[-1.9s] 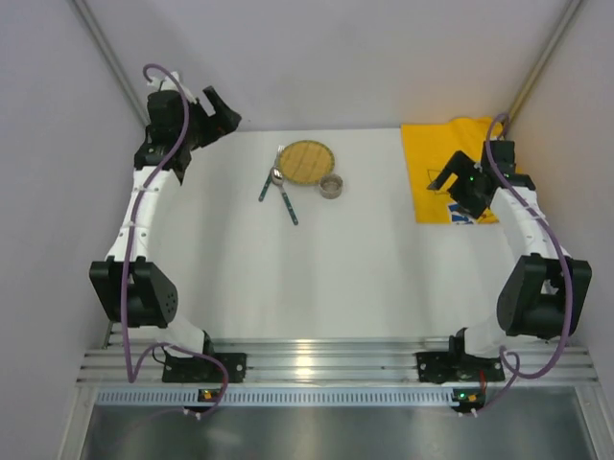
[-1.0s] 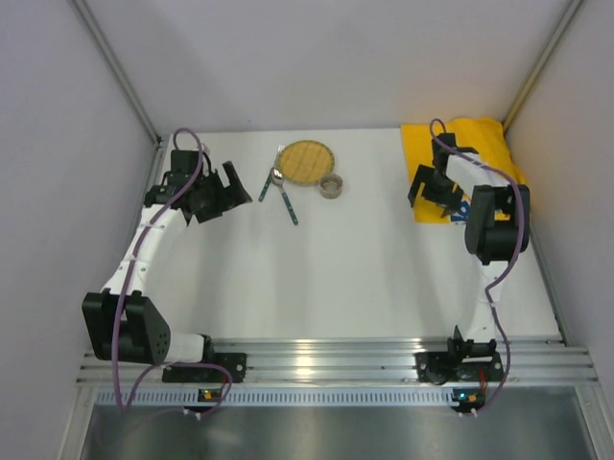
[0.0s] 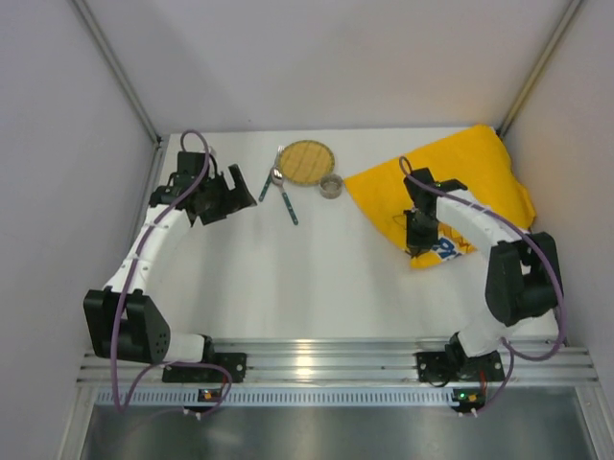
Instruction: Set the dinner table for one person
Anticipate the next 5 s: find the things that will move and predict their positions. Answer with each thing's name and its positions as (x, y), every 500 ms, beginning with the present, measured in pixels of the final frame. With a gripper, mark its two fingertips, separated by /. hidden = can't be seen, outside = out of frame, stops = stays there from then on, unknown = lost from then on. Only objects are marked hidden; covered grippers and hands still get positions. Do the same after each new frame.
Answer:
yellow cartoon placemat: (441, 195) (429, 235) (393, 268) (373, 277) (370, 277) (370, 277) (356, 276) (332, 274) stops
robot's left gripper: (227, 215)/(255, 203) (235, 223)/(264, 212) (226, 226)/(257, 215) (214, 230)/(247, 219) (265, 245)/(294, 240) (282, 244)/(300, 241) (285, 244)/(285, 244) (242, 251)/(242, 251) (219, 231)/(248, 221) (253, 191)/(277, 184) (267, 190)/(289, 185)
robot's right gripper: (412, 257)/(412, 257) (364, 283)/(364, 283) (292, 279)/(292, 279) (273, 291)/(300, 274) (363, 253)/(396, 249) (373, 270)/(406, 267) (370, 269)/(403, 266) (366, 267)/(398, 263) (369, 273)/(400, 269) (380, 276)/(412, 273) (385, 277)/(418, 275)

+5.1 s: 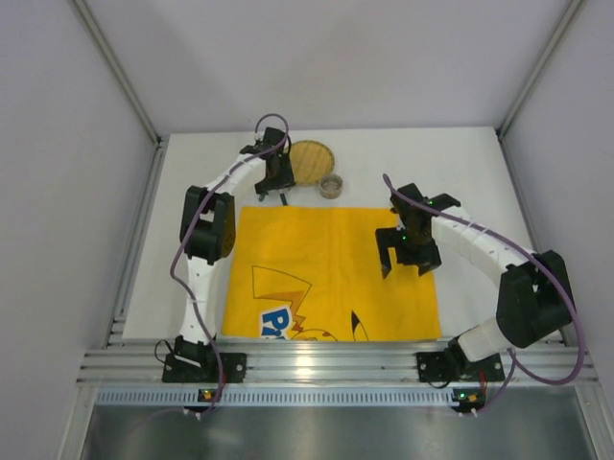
green-handled spoon: (282, 196) (278, 194) (268, 184) (285, 167) (321, 183) (353, 205) (369, 212) (388, 270) (394, 275) stops
robot's left gripper: (268, 193)/(289, 188) (278, 191)/(280, 191) (260, 168)/(263, 167) (259, 119)/(262, 118) (329, 184)/(332, 183) (354, 196)/(356, 195) (340, 195)/(365, 190) (284, 208)/(310, 200) (269, 204)/(294, 197) (245, 176)/(270, 171) (240, 168)/(262, 165)
robot's right gripper: (385, 276)/(417, 274) (385, 275)/(418, 274) (385, 275)/(417, 274) (372, 254)/(403, 255) (347, 216)/(367, 218) (349, 227)/(357, 229) (366, 234)/(366, 234) (387, 291)/(387, 291) (383, 295)/(404, 299) (388, 266)/(413, 272) (397, 269)/(424, 275)

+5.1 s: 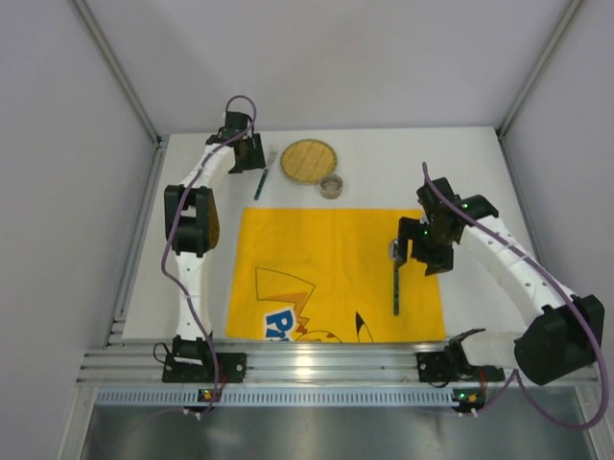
green-handled fork: (266, 172) (266, 172) (259, 167) (254, 180) (260, 262) (257, 284) (255, 290) stops
small grey cup: (331, 186) (331, 186) (331, 186) (331, 186) (331, 186) (332, 186) (349, 181) (385, 185) (403, 226) stops
robot's left gripper: (243, 171)/(263, 167) (257, 178)/(271, 176) (261, 175)/(261, 175) (253, 180)/(253, 179) (259, 272)/(260, 272) (250, 297)/(264, 293) (248, 284)/(269, 278) (256, 256)/(277, 252) (260, 256)/(280, 253) (257, 252)/(278, 250) (253, 191)/(288, 189)
robot's right gripper: (396, 267)/(423, 273) (385, 251)/(412, 257) (382, 246)/(409, 251) (350, 189)/(377, 196) (334, 188)/(355, 195) (337, 186)/(348, 189) (342, 187)/(342, 187) (406, 185)/(406, 185) (414, 228)/(414, 228) (410, 227)/(410, 227) (403, 206)/(434, 215)

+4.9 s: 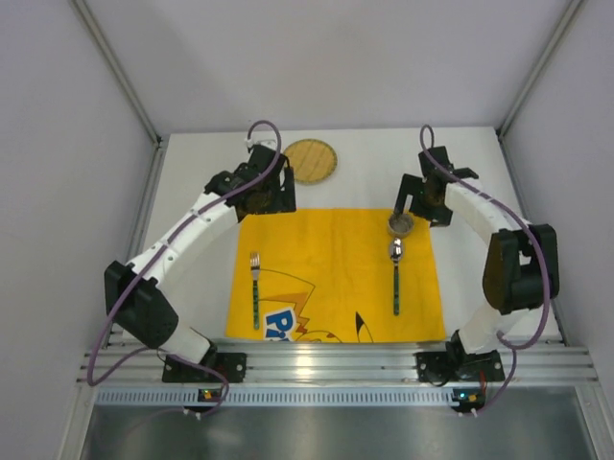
round woven plate: (309, 161) (309, 161) (311, 160) (315, 158) (318, 150) (347, 200) (329, 275) (331, 278) stops
robot's left gripper: (257, 207)/(289, 206) (246, 174)/(271, 161) (277, 166)/(289, 151) (295, 156)/(295, 155) (299, 150)/(299, 149) (326, 172)/(327, 172) (312, 261)/(313, 261) (305, 265)/(310, 264) (290, 213)/(306, 213) (265, 211)/(277, 209) (258, 207)/(266, 206)
robot's right gripper: (399, 216)/(429, 224) (417, 210)/(449, 218) (406, 208)/(437, 216) (394, 201)/(424, 211) (393, 204)/(421, 209) (399, 242)/(422, 245) (407, 274)/(434, 275) (411, 279)/(439, 281) (410, 275)/(440, 277) (411, 252)/(423, 255) (419, 250)/(419, 250)

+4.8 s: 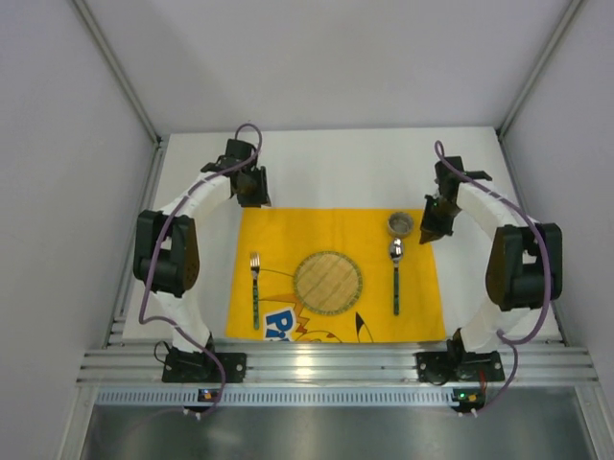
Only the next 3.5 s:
yellow cartoon placemat: (335, 275) (336, 271) (334, 266) stops
green-handled spoon: (396, 276) (396, 269) (395, 265) stops
green-handled fork: (255, 290) (257, 292) (256, 283) (255, 275) stops
small grey cup: (400, 224) (398, 219) (397, 216) stops
round woven plate: (328, 283) (330, 280) (328, 274) stops
robot's left gripper: (261, 205)/(270, 204) (259, 216)/(262, 215) (253, 201)/(255, 200) (244, 193)/(247, 193) (192, 179)/(207, 173) (207, 219)/(224, 217) (214, 230)/(230, 230) (204, 227)/(234, 225)
robot's right gripper: (421, 242)/(421, 242) (416, 241)/(416, 241) (416, 240)/(416, 240) (417, 235)/(418, 235) (430, 197)/(466, 205) (458, 238)/(491, 252) (464, 248)/(498, 258) (444, 240)/(478, 246)

